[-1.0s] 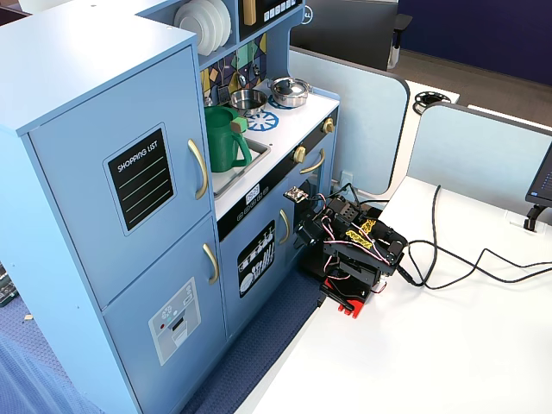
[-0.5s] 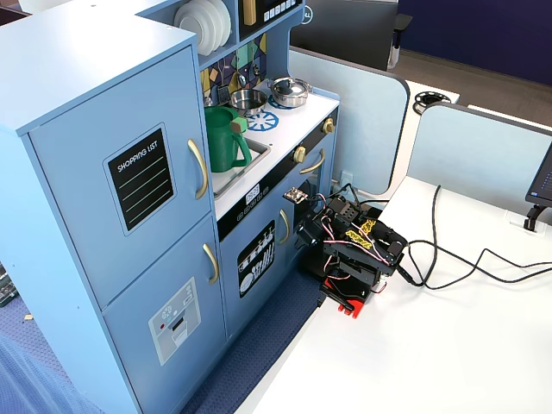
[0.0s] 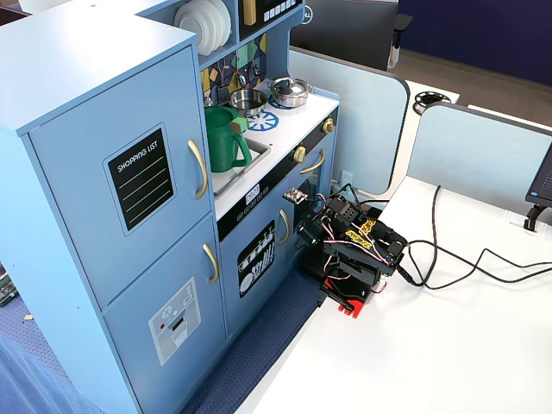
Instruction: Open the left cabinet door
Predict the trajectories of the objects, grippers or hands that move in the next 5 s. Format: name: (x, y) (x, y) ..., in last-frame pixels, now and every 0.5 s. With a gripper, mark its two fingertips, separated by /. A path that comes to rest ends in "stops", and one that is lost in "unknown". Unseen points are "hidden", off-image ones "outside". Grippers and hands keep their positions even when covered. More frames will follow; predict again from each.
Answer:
blue cabinet door with shopping list: (135, 176) (135, 176) (135, 176) (137, 177) (139, 179) (145, 183) (154, 188) (154, 189) (154, 189) (163, 201) (167, 210)
black robot gripper: (295, 245)/(298, 248) (268, 225)/(267, 231) (239, 188)/(236, 204) (223, 185)/(222, 203) (206, 181)/(207, 203) (202, 186)/(205, 209) (220, 189)/(223, 211) (243, 167)/(242, 186) (240, 160)/(237, 179) (235, 198)/(236, 218) (239, 223)/(244, 243)

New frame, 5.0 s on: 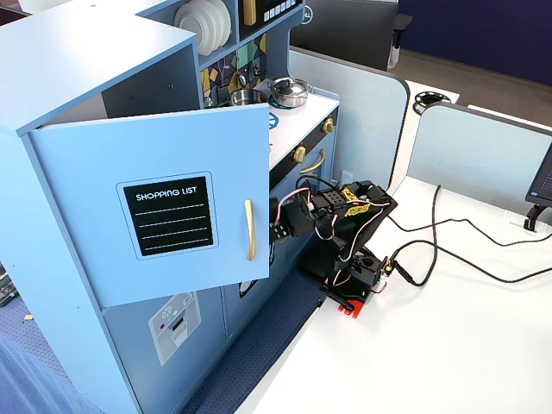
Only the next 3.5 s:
black robot gripper: (239, 223)/(244, 243) (245, 189)/(246, 201) (292, 240)/(294, 244) (295, 246)/(297, 249) stops

